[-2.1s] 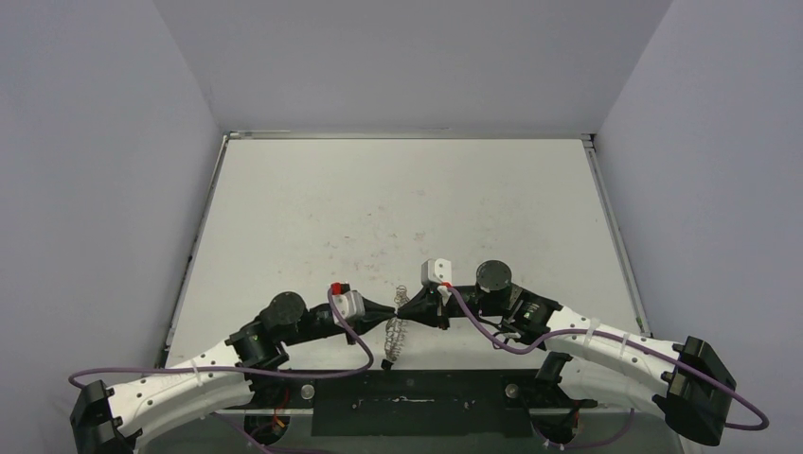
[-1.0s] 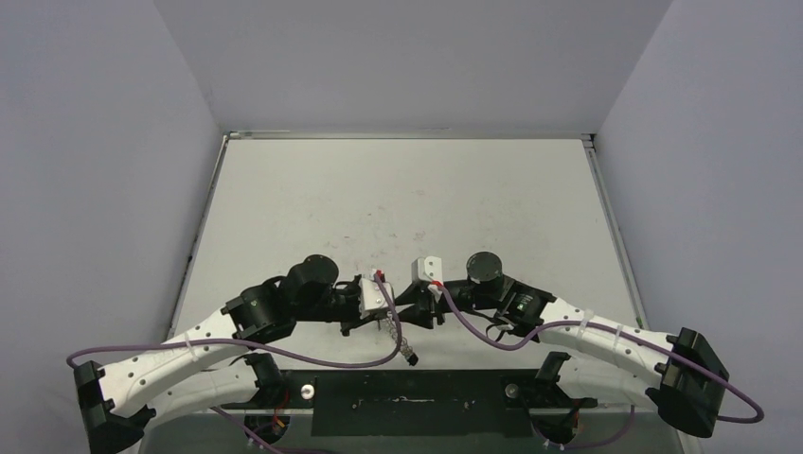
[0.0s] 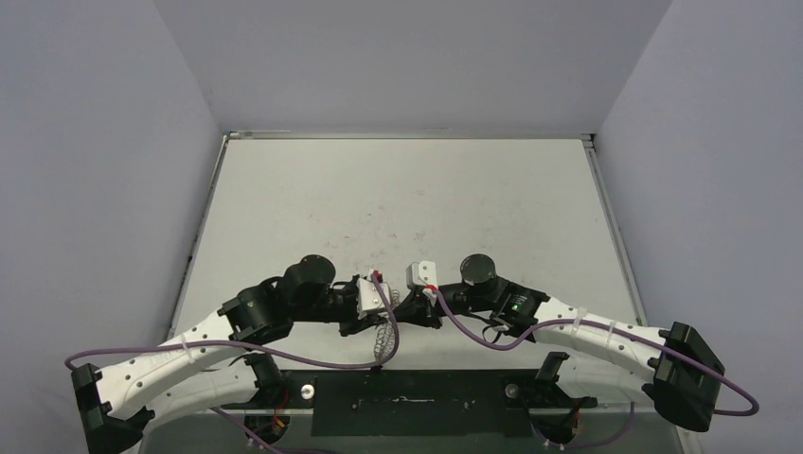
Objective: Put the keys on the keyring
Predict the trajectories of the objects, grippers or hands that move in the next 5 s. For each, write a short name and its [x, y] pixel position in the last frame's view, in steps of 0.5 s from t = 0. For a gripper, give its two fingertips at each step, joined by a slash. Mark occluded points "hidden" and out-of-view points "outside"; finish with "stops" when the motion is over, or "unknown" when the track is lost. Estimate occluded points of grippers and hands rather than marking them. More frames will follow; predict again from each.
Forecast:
key with black tag: [376, 367] [385, 364] [390, 364] [383, 363] [381, 363] [386, 364] [398, 364] [395, 362] [379, 362] [376, 363] [391, 362]
robot's right gripper: [390, 318]/[390, 314] [391, 315]/[391, 311] [391, 313]/[390, 309] [391, 312]/[391, 308] [390, 312]/[390, 308] [391, 312]/[391, 308] [391, 313]/[391, 309] [395, 319]/[396, 295] [389, 318]/[389, 306] stops

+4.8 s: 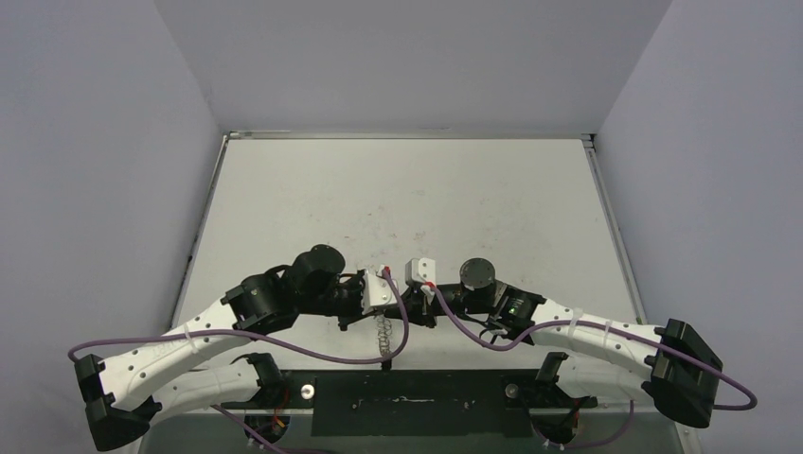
metal keyring disc with small rings: [383, 321] [388, 317] [387, 319] [393, 319] [386, 318] [390, 319] [406, 319] [406, 323] [413, 319] [417, 303] [420, 287]
key with black tag: [386, 364] [398, 360] [387, 363] [391, 363] [394, 362] [395, 363] [399, 360] [401, 366] [404, 358] [391, 331] [379, 303]
robot's left gripper: [384, 309]/[384, 312] [371, 300]/[375, 317] [381, 306]/[383, 313] [387, 308]/[389, 316] [385, 307]/[387, 318] [384, 309]/[385, 312] [391, 308]/[391, 311] [391, 311]/[392, 314] [396, 310]/[398, 320] [358, 281]/[379, 314] [343, 275]/[373, 297]
robot's right gripper: [384, 313]/[385, 309] [388, 310]/[388, 306] [387, 311]/[387, 307] [389, 313]/[389, 309] [388, 310]/[388, 305] [388, 310]/[388, 305] [387, 312]/[387, 307] [387, 310]/[387, 306] [391, 307]/[392, 303] [400, 289]/[402, 285] [403, 257]/[420, 242]

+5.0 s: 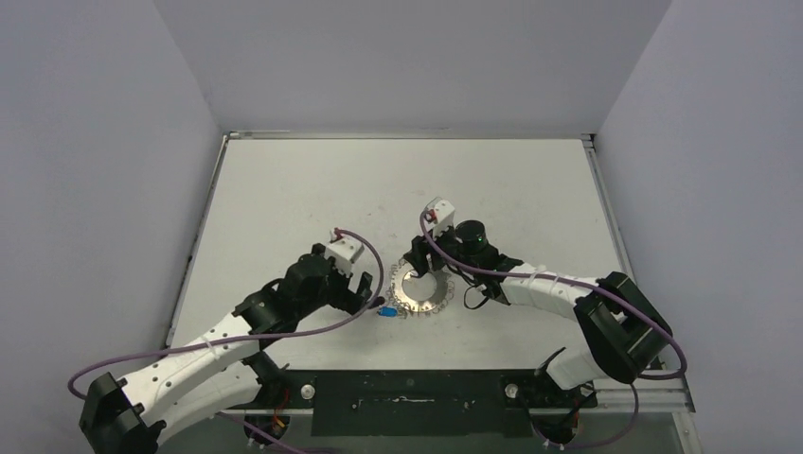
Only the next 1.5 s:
robot's left gripper: [339, 271]/[370, 291] [285, 258]/[322, 259] [272, 249]/[308, 251] [259, 241]/[294, 241]
robot's right gripper: [405, 254]/[424, 238] [493, 226]/[531, 223] [511, 248]/[550, 249] [511, 231]/[548, 233]

